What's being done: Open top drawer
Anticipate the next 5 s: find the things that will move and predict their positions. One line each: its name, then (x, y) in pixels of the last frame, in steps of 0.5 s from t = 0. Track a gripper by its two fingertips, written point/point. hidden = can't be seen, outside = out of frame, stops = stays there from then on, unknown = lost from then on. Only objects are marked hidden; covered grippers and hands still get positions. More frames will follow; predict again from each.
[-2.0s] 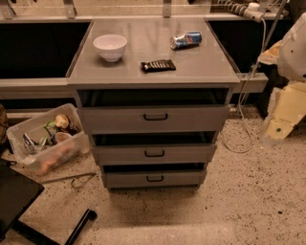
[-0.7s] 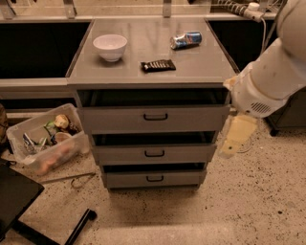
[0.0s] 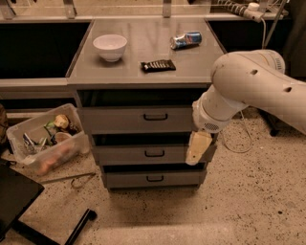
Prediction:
robot gripper: (190, 163)/(194, 104) (187, 164)/(193, 105) (176, 158)/(184, 102) (161, 150)/(170, 97) (153, 145)/(163, 94) (157, 151)/(168, 103) (158, 153)/(169, 106) (157, 146)/(170, 100) (157, 139)/(170, 96) (158, 139)/(170, 98) (159, 135)/(171, 98)

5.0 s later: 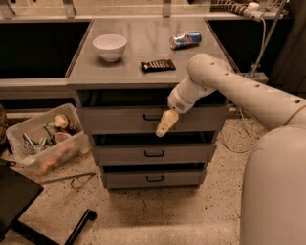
robot gripper: (159, 135)/(171, 98) (162, 137)/(173, 99) (165, 138)/(175, 100) (161, 139)/(173, 100) (157, 141)/(170, 102) (158, 143)/(171, 104) (160, 142)/(172, 104) (160, 143)/(172, 105) (160, 144)/(173, 106) stops

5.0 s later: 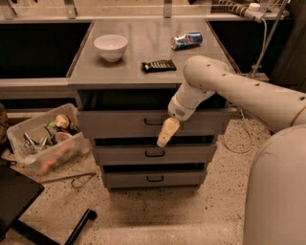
gray drawer with black handle: (154, 116) (154, 117) (154, 119) (154, 121) (155, 123) (155, 125) (154, 128) (156, 134) (156, 135) (156, 138) (157, 141)
robot gripper: (161, 145)/(174, 107) (162, 148)/(175, 109) (163, 150)/(176, 111) (164, 153)/(177, 115) (165, 157)/(178, 118) (165, 160)/(178, 121) (167, 166)/(180, 126) (170, 177)/(184, 135) (167, 184)/(184, 141) (168, 187)/(186, 144) (169, 190)/(187, 147)

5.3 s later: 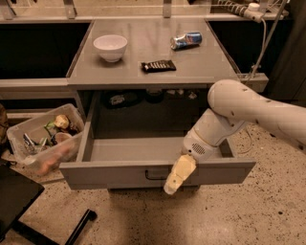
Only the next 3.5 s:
gray drawer with black handle: (157, 143) (157, 144) (157, 145) (157, 146) (157, 146) (157, 146) (158, 148) (158, 150)
robot gripper: (169, 192)/(188, 149) (177, 196)/(197, 151) (185, 199)/(206, 152) (190, 201)/(212, 152) (190, 201)/(211, 151) (172, 203)/(189, 155) (167, 208)/(184, 159) (170, 209)/(187, 161)

